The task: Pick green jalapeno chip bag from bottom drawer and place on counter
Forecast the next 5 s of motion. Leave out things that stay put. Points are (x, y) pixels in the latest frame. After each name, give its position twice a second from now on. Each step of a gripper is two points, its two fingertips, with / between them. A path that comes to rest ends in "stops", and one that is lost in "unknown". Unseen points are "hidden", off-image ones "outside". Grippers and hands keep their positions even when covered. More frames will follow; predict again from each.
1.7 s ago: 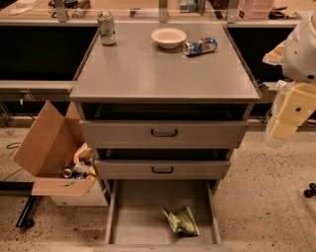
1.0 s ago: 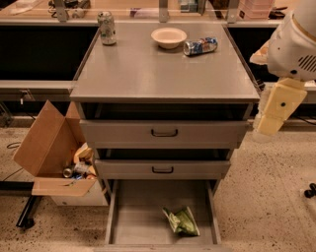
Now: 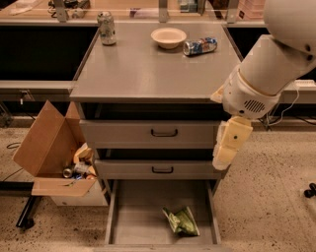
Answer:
robot gripper: (211, 98)/(219, 167) (212, 110)/(219, 179) (210, 129)/(215, 196) (212, 153)/(216, 216) (215, 174)/(217, 231) (211, 186)/(213, 239) (205, 189)/(207, 239) (198, 195)/(199, 241) (188, 201)/(188, 244) (181, 203)/(180, 244) (178, 201)/(177, 242)

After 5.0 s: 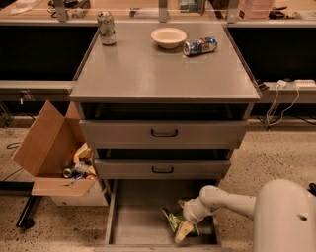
green jalapeno chip bag: (182, 222) (182, 222) (182, 222) (182, 223) (182, 224) (185, 221) (195, 216) (200, 212) (195, 211) (189, 206) (187, 191)
robot gripper: (178, 201)/(177, 242) (177, 204)/(175, 240) (176, 206)/(174, 238) (175, 209)/(173, 235) (174, 213)/(174, 226) (178, 212)/(179, 218) (189, 206)/(191, 214) (196, 204)/(198, 211) (193, 203)/(195, 212) (189, 197)/(191, 209) (187, 183)/(189, 196)

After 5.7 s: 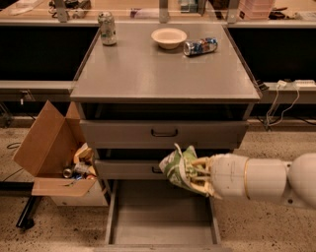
green jalapeno chip bag: (184, 171) (185, 151) (183, 135) (175, 98) (168, 66) (167, 59) (164, 56) (160, 56) (157, 55) (156, 53) (156, 52)
robot gripper: (184, 164)/(187, 180) (186, 142)/(188, 160) (184, 123)/(186, 141) (176, 82)/(177, 101) (169, 47)/(170, 66) (166, 39)/(166, 56) (161, 35)/(161, 51) (157, 36)/(156, 52) (154, 34)/(153, 50) (154, 34)/(152, 48) (154, 32)/(152, 46)

